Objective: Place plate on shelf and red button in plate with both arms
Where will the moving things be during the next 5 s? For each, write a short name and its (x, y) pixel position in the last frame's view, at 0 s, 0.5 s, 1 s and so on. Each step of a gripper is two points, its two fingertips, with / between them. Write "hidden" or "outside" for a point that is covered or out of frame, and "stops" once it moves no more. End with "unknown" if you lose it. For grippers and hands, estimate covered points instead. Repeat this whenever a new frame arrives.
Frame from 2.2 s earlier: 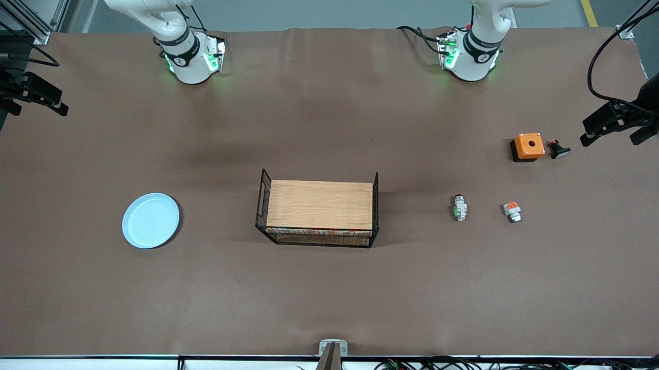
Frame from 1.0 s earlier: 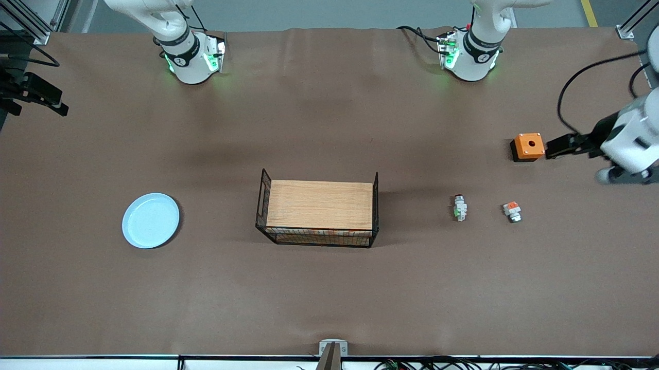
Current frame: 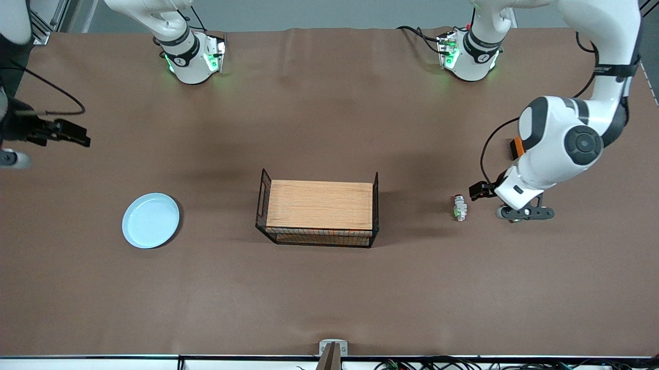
light blue plate: (150, 220) (150, 220) (150, 220) (150, 220) (150, 220) (150, 220) (149, 221) (134, 212) (147, 191) (163, 170) (232, 158)
red button with grey body: (459, 208) (459, 208) (459, 208) (459, 208) (468, 207) (485, 204) (500, 187) (466, 173) (463, 175) stops
robot's left gripper: (473, 198)/(503, 199) (456, 205)/(483, 206) (447, 214)/(472, 215) (452, 214)/(464, 215) (459, 218)/(468, 218) (479, 212)/(490, 212) (494, 200)/(506, 196) (466, 189)/(474, 180) stops
robot's right gripper: (48, 141)/(88, 142) (53, 179)/(90, 180) (76, 205)/(106, 207) (106, 219)/(133, 220) (112, 220)/(138, 220) (114, 220)/(135, 220) (124, 221)/(126, 221) (106, 210)/(107, 210) (88, 176)/(89, 176) (130, 141)/(131, 142) (218, 123)/(219, 125)

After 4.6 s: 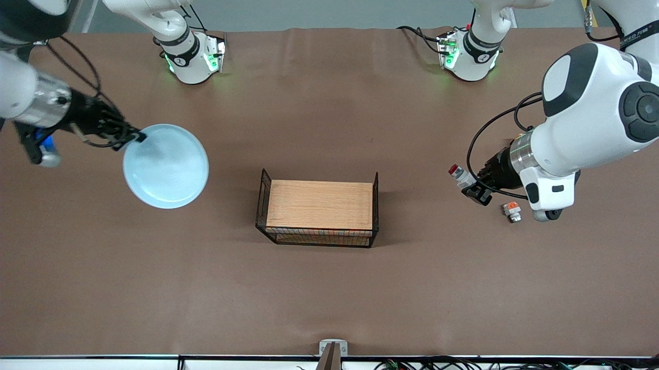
light blue plate: (166, 165) (244, 158) (277, 165) (296, 172) (312, 178) (320, 185) (321, 193) stops
red button with grey body: (462, 178) (462, 178) (462, 178) (458, 178) (454, 179) (447, 180) (438, 182) (435, 183) (425, 182) (408, 184) (363, 178)
robot's left gripper: (465, 193)/(472, 183) (466, 193)/(472, 183) (466, 193)/(472, 183) (465, 194)/(472, 183) (462, 194)/(468, 184) (447, 195)/(453, 184) (443, 198)/(448, 187) (439, 198)/(444, 187) (429, 195)/(434, 184) (418, 197)/(420, 185) (365, 189)/(366, 177)
robot's right gripper: (144, 136)/(145, 137) (231, 121)/(231, 122) (275, 128)/(275, 129) (305, 137)/(305, 138) (317, 144)/(317, 145) (323, 155)/(323, 156) (322, 161)/(322, 162) (321, 163)/(321, 171) (322, 156)/(321, 182) (273, 152)/(288, 180) (151, 148)/(186, 166)

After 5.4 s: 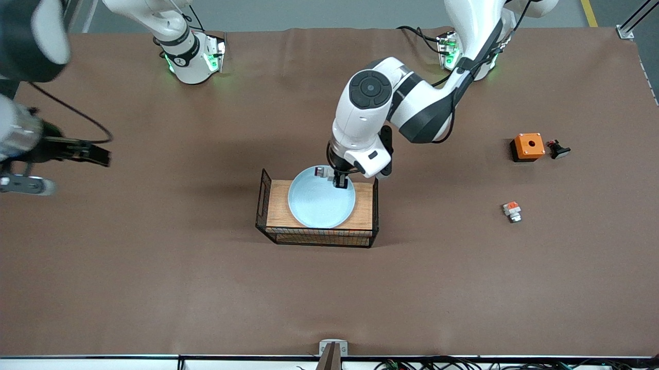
red button with grey body: (331, 174) (325, 186) (320, 196) stops
robot's left gripper: (336, 183)/(336, 172) (330, 202)/(331, 192) (326, 205)/(327, 189) (340, 222)/(337, 191) (381, 207)/(385, 173) (442, 173)/(464, 152) (526, 156)/(548, 142) (554, 148)/(587, 140) (525, 132)/(564, 130) (551, 135)/(591, 131) (573, 137)/(613, 132)
robot's right gripper: (64, 157)/(106, 162) (13, 156)/(57, 156) (13, 150)/(57, 151) (2, 111)/(48, 111) (28, 107)/(69, 105) stops

